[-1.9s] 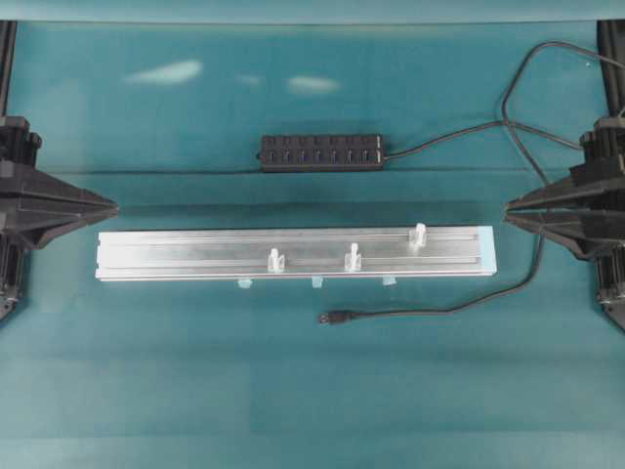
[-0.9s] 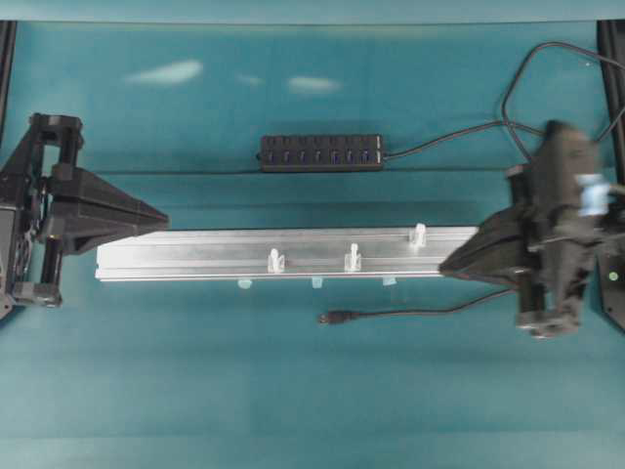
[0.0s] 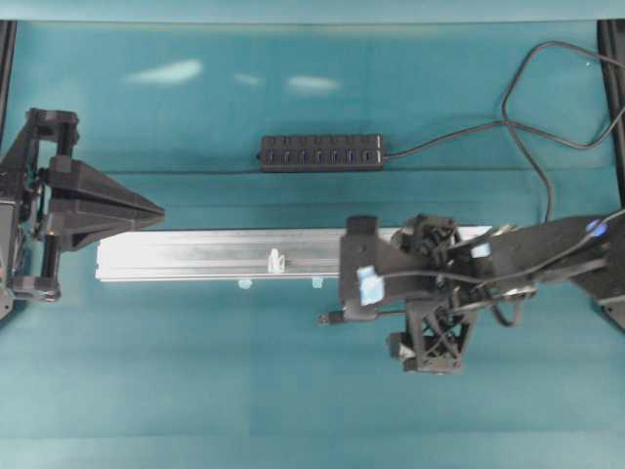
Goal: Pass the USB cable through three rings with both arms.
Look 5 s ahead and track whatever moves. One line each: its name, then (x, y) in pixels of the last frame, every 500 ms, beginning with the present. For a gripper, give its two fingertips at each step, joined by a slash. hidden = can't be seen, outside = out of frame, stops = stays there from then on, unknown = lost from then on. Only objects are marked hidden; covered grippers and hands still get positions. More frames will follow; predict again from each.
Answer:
black USB cable: (528, 173) (528, 173) (528, 173) (528, 173) (528, 173) (528, 173) (528, 172) (528, 171) (528, 172) (530, 172) (539, 165)
robot's right gripper: (388, 336)/(388, 281) (375, 341)/(375, 289) (372, 338)/(371, 288) (362, 340)/(361, 293) (360, 337)/(358, 299) (363, 325)/(363, 314) (363, 322)/(363, 318) (349, 300)/(350, 299) (361, 316)/(361, 316) (364, 323)/(364, 322) (377, 305)/(377, 304)

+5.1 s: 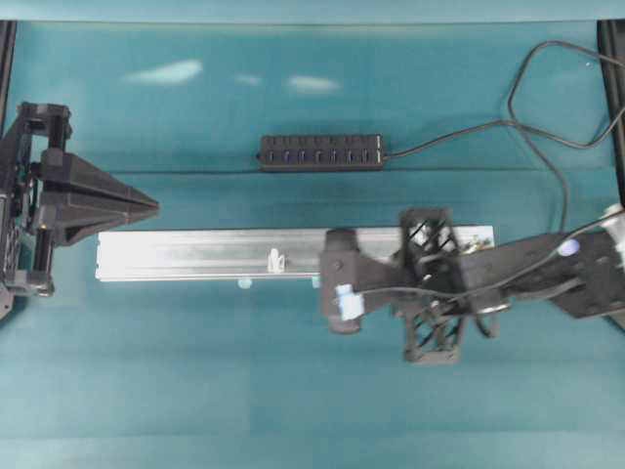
black USB cable: (542, 162) (557, 145) (564, 135) (566, 131) (566, 130) (564, 130) (562, 130) (557, 131) (552, 132) (548, 133) (546, 134)
robot's left gripper: (154, 200)/(153, 211) (154, 199)/(153, 210) (154, 199)/(153, 210) (154, 199)/(153, 210) (154, 199)/(154, 210) (155, 197)/(154, 208) (156, 197)/(155, 208) (156, 196)/(155, 207) (161, 191)/(161, 202) (239, 175)/(241, 207) (319, 169)/(327, 232)
robot's right gripper: (394, 291)/(394, 290) (454, 244)/(454, 244) (507, 233)/(507, 232) (526, 231)/(526, 230) (523, 238)/(523, 237) (493, 240)/(493, 239) (482, 237)/(482, 236) (463, 237)/(463, 237) (444, 234)/(445, 234) (432, 237)/(432, 236) (426, 238)/(426, 237)

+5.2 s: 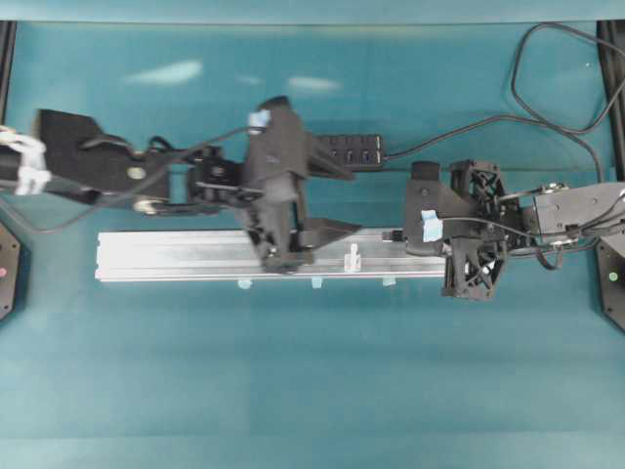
robot's left gripper: (354, 169)/(362, 232) (381, 187)/(388, 245) (398, 209)/(403, 264) (396, 212)/(401, 267) (392, 214)/(397, 266) (393, 215)/(398, 266) (396, 222)/(399, 257) (400, 234)/(401, 248) (400, 234)/(401, 249) (398, 233)/(400, 248) (386, 227)/(387, 242)
robot's right gripper: (424, 238)/(424, 238) (421, 240)/(421, 239) (421, 240)/(421, 239) (419, 239)/(419, 239) (418, 239)/(418, 238) (418, 239)/(418, 238) (418, 239)/(418, 238) (417, 240)/(417, 239) (419, 242)/(419, 239) (427, 262)/(432, 211) (408, 260)/(413, 209)

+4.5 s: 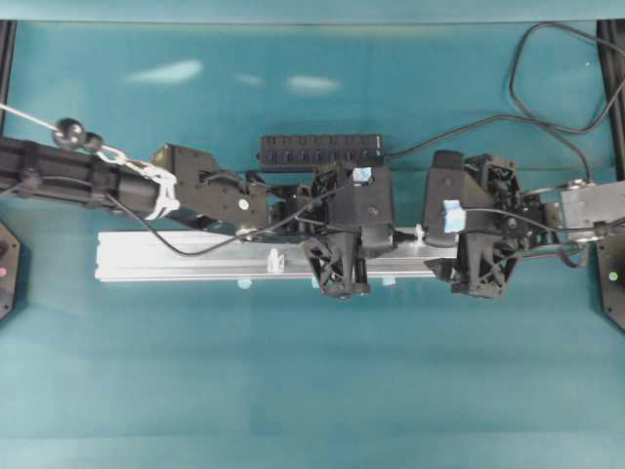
black USB cable: (541, 134) (538, 134) (535, 135) (534, 135) (535, 135) (536, 136) (538, 138) (537, 140) (532, 143) (528, 145) (525, 146)
robot's left gripper: (398, 234)/(400, 248) (386, 227)/(388, 242) (384, 223)/(385, 239) (384, 224)/(386, 239) (381, 224)/(382, 240) (331, 194)/(334, 255) (299, 190)/(301, 252) (282, 181)/(285, 241) (258, 168)/(262, 229) (257, 168)/(262, 228) (267, 184)/(271, 243)
robot's right gripper: (426, 263)/(432, 211) (409, 260)/(414, 209) (390, 256)/(394, 212) (389, 231)/(389, 226) (389, 231)/(389, 230) (404, 232)/(404, 230) (405, 249)/(405, 247) (399, 252)/(399, 250) (382, 252)/(382, 251) (366, 257)/(366, 255) (363, 257)/(363, 256)

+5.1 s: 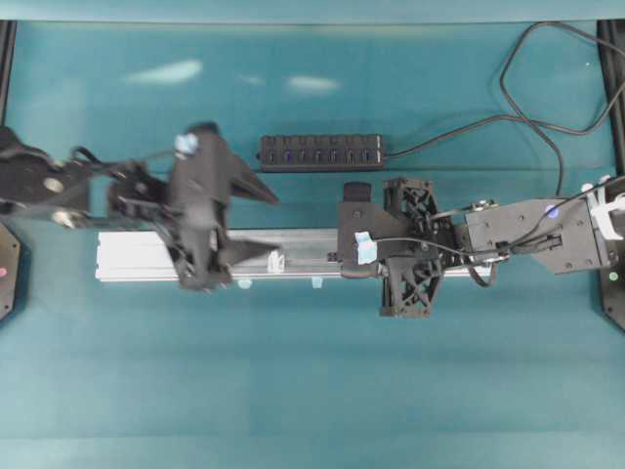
black USB cable: (523, 146) (522, 147) (522, 147) (522, 147) (522, 147) (516, 147) (509, 147) stops
robot's left gripper: (279, 194)/(281, 253) (324, 229)/(324, 288) (339, 235)/(340, 291) (340, 245)/(341, 266) (342, 253)/(342, 267) (316, 254)/(316, 269) (310, 250)/(310, 265) (312, 246)/(312, 261) (312, 246)/(312, 261) (311, 244)/(311, 259) (309, 221)/(310, 275)
robot's right gripper: (360, 259)/(360, 257) (357, 258)/(357, 256) (354, 259)/(355, 257) (354, 259)/(354, 257) (357, 262)/(357, 259) (358, 294)/(364, 230) (329, 286)/(335, 223) (322, 275)/(329, 214) (314, 259)/(314, 255) stops

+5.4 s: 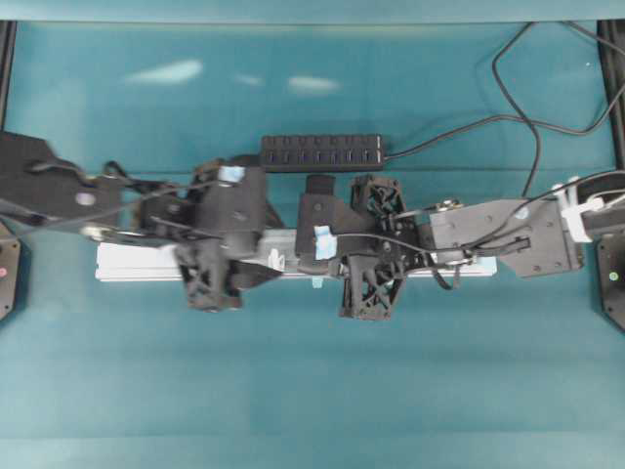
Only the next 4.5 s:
black USB cable: (510, 148) (508, 149) (503, 150) (500, 150) (499, 152) (497, 153) (494, 154) (491, 154) stops
robot's left gripper: (285, 222)/(285, 278) (227, 208)/(226, 267) (206, 200)/(206, 260) (206, 198)/(206, 257) (206, 196)/(206, 255) (205, 196)/(206, 255) (205, 197)/(206, 255) (205, 197)/(206, 255) (207, 204)/(209, 261) (234, 227)/(234, 280)
robot's right gripper: (324, 257)/(324, 254) (319, 259)/(319, 258) (308, 257)/(308, 255) (301, 259)/(301, 257) (301, 264)/(301, 263) (295, 274)/(295, 272) (293, 272)/(294, 271) (287, 271)/(287, 270) (282, 272)/(282, 271) (279, 271)/(279, 270)

